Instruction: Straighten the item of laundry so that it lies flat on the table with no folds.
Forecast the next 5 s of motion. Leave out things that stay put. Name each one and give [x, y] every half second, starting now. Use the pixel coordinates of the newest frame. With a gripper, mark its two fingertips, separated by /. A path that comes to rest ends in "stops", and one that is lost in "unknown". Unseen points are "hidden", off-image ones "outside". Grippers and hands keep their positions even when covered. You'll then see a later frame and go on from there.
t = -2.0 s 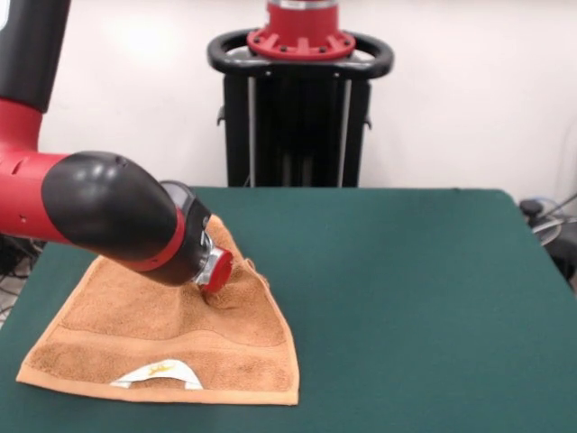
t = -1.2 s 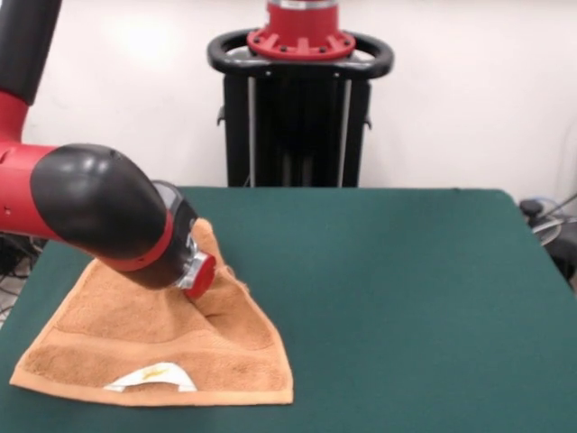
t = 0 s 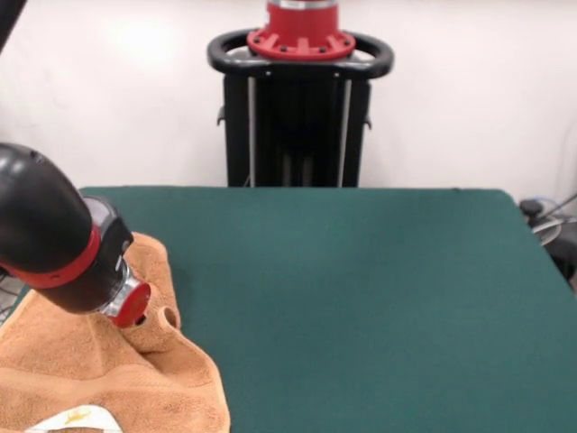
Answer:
gripper: [149, 325]/[124, 314] [142, 272]/[115, 262] [137, 230]/[104, 219] [170, 303]/[135, 293] [221, 305]/[188, 295] [204, 290]/[173, 279] [219, 299]/[192, 284] [238, 307]/[213, 291] [233, 272]/[207, 252] [216, 287]/[191, 267] [210, 295]/[187, 276]

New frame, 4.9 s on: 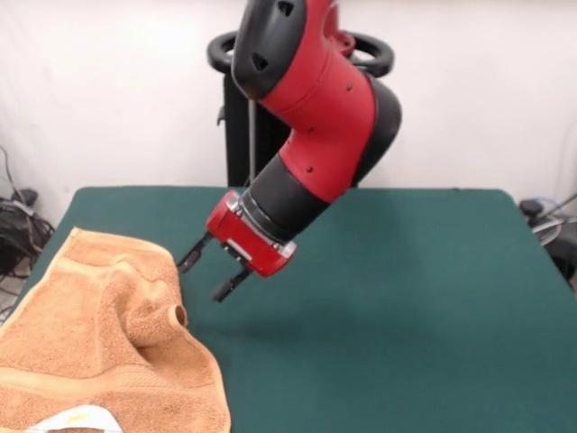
gripper: [211, 293]/[187, 273] [213, 305]/[189, 287] [213, 314]/[190, 297] [214, 315]/[191, 298] [213, 314]/[191, 297] [208, 312]/[188, 295] [190, 302]/[170, 286] [166, 297]/[147, 280] [148, 300]/[127, 282] [128, 306]/[128, 306] [144, 306]/[144, 306]

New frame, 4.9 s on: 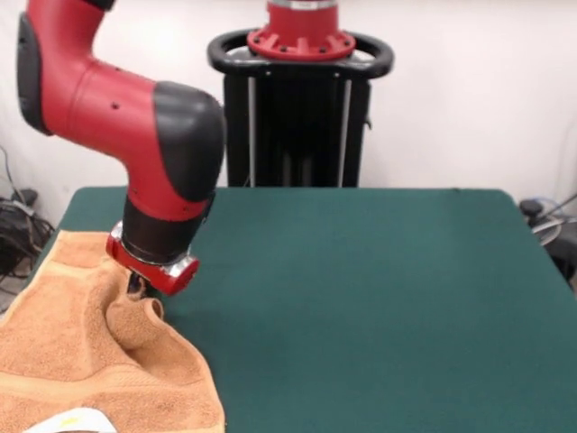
orange towel: [85, 351] [92, 351] [125, 352] [187, 341] [247, 329] [306, 319] [364, 314] [405, 317] [428, 319] [426, 320] [421, 318]
gripper: [141, 306]/[141, 306] [176, 307]/[176, 307] [232, 313]/[232, 313] [294, 309]/[294, 309] [354, 274]/[354, 274] [399, 254]/[399, 254] [461, 244]/[461, 244] [520, 242]/[520, 242] [520, 246]/[496, 264] [506, 258]/[480, 276] [449, 289]/[421, 300]

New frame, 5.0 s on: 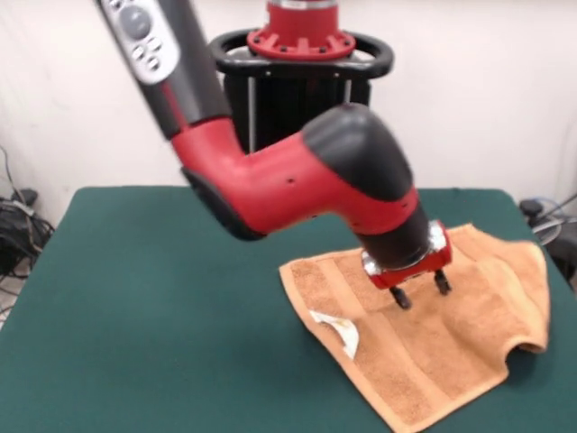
orange towel: [421, 318] [413, 313] [394, 316] [332, 320] [276, 320] [264, 321] stops
gripper: [449, 289]/[421, 300] [432, 291]/[404, 293] [419, 304]/[392, 296] [333, 305]/[306, 292] [268, 297]/[244, 281] [259, 290]/[236, 274] [285, 298]/[259, 283] [339, 298]/[311, 285] [375, 275]/[347, 264] [381, 262]/[353, 252] [380, 257]/[355, 247]

